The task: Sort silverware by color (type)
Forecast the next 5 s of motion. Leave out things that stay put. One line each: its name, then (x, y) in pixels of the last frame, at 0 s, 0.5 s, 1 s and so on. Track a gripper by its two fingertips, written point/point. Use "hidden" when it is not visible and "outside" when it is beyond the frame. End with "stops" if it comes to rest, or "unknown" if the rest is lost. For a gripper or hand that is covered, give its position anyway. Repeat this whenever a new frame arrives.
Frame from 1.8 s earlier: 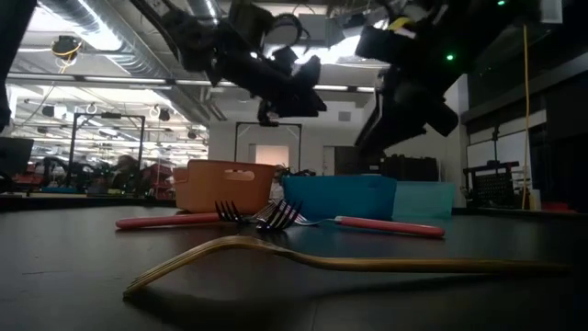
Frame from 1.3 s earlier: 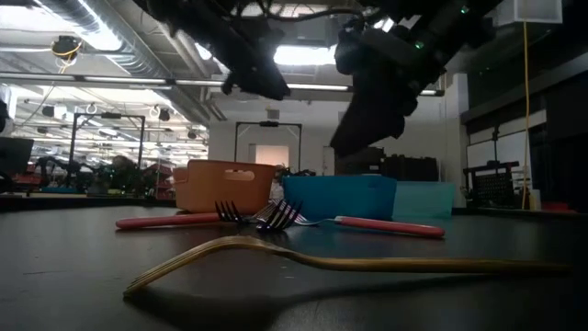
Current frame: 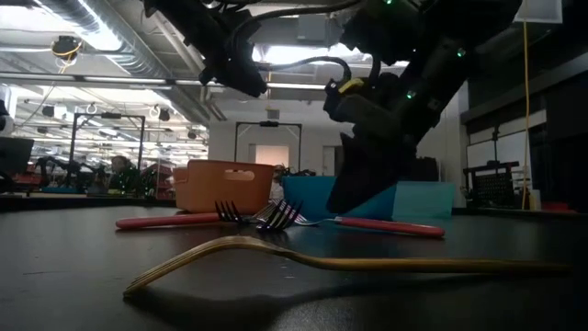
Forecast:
pink-handled fork: (360, 222) (360, 222) (360, 222) (358, 222) (357, 222) (349, 216) (343, 211) (334, 209) (312, 212) (294, 215) (294, 215)
robot's left gripper: (260, 96)/(265, 92) (259, 96)/(265, 93) (259, 96)/(265, 93) (259, 96)/(265, 93) (259, 95)/(264, 92) (245, 54)/(250, 48) (215, 45)/(219, 39) (196, 61)/(200, 54) (191, 57)/(195, 49) (190, 50)/(193, 42) (190, 49)/(192, 41)
robot's right gripper: (330, 209)/(338, 212) (334, 226)/(342, 227) (335, 228)/(343, 229) (339, 229)/(339, 229) (339, 228)/(339, 228) (329, 213)/(329, 213) (322, 204)/(322, 204) (314, 198)/(314, 198) (301, 185)/(301, 185) (299, 186)/(299, 186) (287, 176)/(292, 181)

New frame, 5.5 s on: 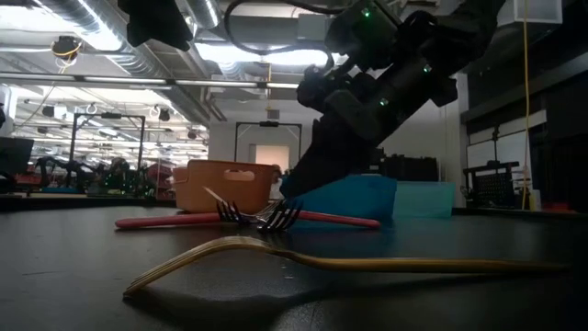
pink-handled fork: (294, 215) (294, 215) (294, 215) (295, 216) (295, 216) (281, 177) (250, 118) (249, 116) (247, 131) (242, 148) (240, 154)
robot's left gripper: (190, 49)/(192, 41) (190, 49)/(193, 40) (191, 49)/(193, 41) (191, 51)/(194, 43) (191, 51)/(194, 43) (191, 50)/(194, 42) (182, 35)/(185, 27) (174, 31)/(177, 23) stops
robot's right gripper: (284, 190)/(288, 194) (281, 207)/(285, 209) (279, 220)/(283, 222) (281, 222)/(282, 222) (281, 219)/(282, 219) (253, 174)/(254, 175) (226, 113)/(228, 115) (240, 111)/(242, 113) (242, 124)/(244, 126) (236, 147)/(238, 149) (236, 147)/(238, 149)

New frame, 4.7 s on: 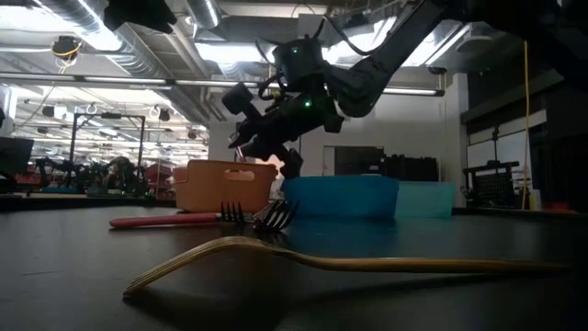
robot's left gripper: (173, 32)/(177, 24) (173, 32)/(177, 24) (173, 32)/(177, 24) (173, 32)/(177, 24) (180, 43)/(184, 36) (191, 65)/(194, 58) (214, 82)/(217, 75) (229, 110)/(232, 105) (221, 161)/(225, 159) (222, 196)/(228, 196) (211, 227)/(217, 229)
robot's right gripper: (236, 147)/(238, 149) (236, 146)/(238, 149) (233, 143)/(241, 152) (233, 143)/(241, 152) (232, 137)/(240, 146) (237, 94)/(245, 101) (291, 68)/(298, 71) (342, 62)/(346, 65) (363, 90)/(366, 91) (373, 120)/(375, 119) (373, 124)/(376, 123)

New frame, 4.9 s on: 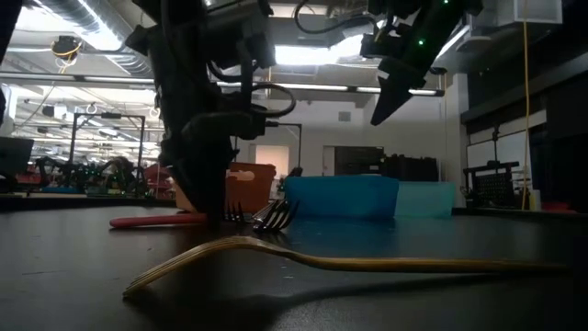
pink-handled fork: (193, 219) (193, 219) (191, 219) (185, 217) (151, 204) (73, 185) (21, 174) (10, 170) (32, 158) (164, 160) (244, 161)
blue-handled fork: (244, 217) (244, 217) (244, 217) (241, 216) (211, 213) (138, 208) (102, 215) (97, 222) stops
blue-handled fork: (273, 219) (273, 219) (273, 219) (271, 219) (246, 217) (164, 209) (127, 218) (126, 227) stops
robot's left gripper: (212, 225)/(218, 226) (209, 229)/(215, 230) (210, 230)/(213, 231) (205, 227)/(207, 227) (175, 211)/(177, 211) (73, 190)/(71, 187) outside outside outside (169, 166)/(167, 159) (270, 163)/(272, 159)

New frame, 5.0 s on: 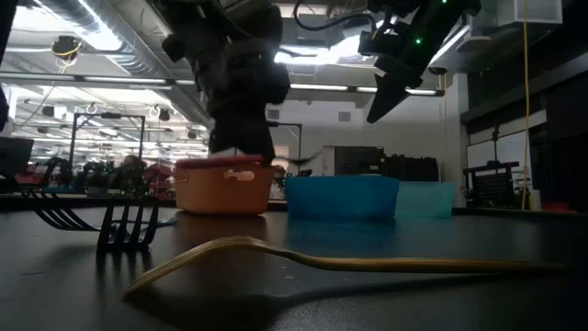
pink-handled fork: (244, 161) (241, 129) (225, 137) (206, 142) (216, 153) (216, 158) (214, 161) (212, 164) (214, 166) hidden hidden
robot's left gripper: (270, 163)/(272, 159) (252, 127)/(255, 124) (233, 143)/(236, 141) (212, 150)/(217, 148) (225, 166)/(229, 164) (220, 176)/(225, 174) (216, 177)/(227, 174) (217, 177)/(228, 173) (221, 176)/(231, 172) (242, 157)/(252, 152) (269, 98)/(275, 90)

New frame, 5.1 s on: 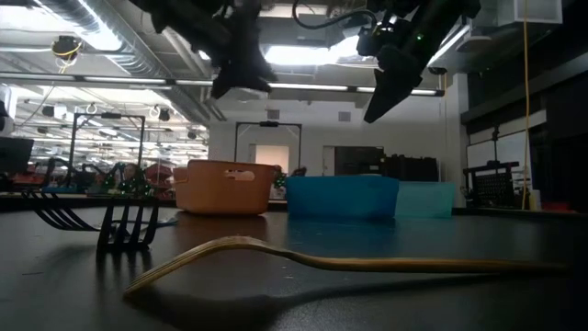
blue-handled fork: (96, 222) (96, 222) (96, 222) (96, 222) (96, 222) (93, 222) (104, 220) (143, 216) (194, 210) (287, 171) (354, 112)
blue-handled fork: (126, 228) (126, 228) (126, 228) (126, 228) (126, 228) (126, 228) (140, 228) (167, 227) (183, 226) stops
robot's left gripper: (272, 91)/(277, 82) (258, 76)/(252, 68) (218, 98)/(201, 92) (158, 167)/(129, 165) (153, 217)/(126, 219) (150, 228)/(123, 229) (139, 229)/(128, 229) (137, 229)/(134, 229) (171, 224)/(169, 224) (267, 193)/(266, 193) (352, 125)/(352, 125)
robot's right gripper: (367, 121)/(369, 122) (367, 121)/(369, 122) (366, 120)/(368, 122) (366, 120)/(368, 122) (366, 120)/(368, 122) (366, 120)/(368, 122) (366, 120)/(368, 122) (366, 120)/(368, 122) (366, 120)/(368, 122) (374, 98)/(376, 100) (395, 68)/(397, 72)

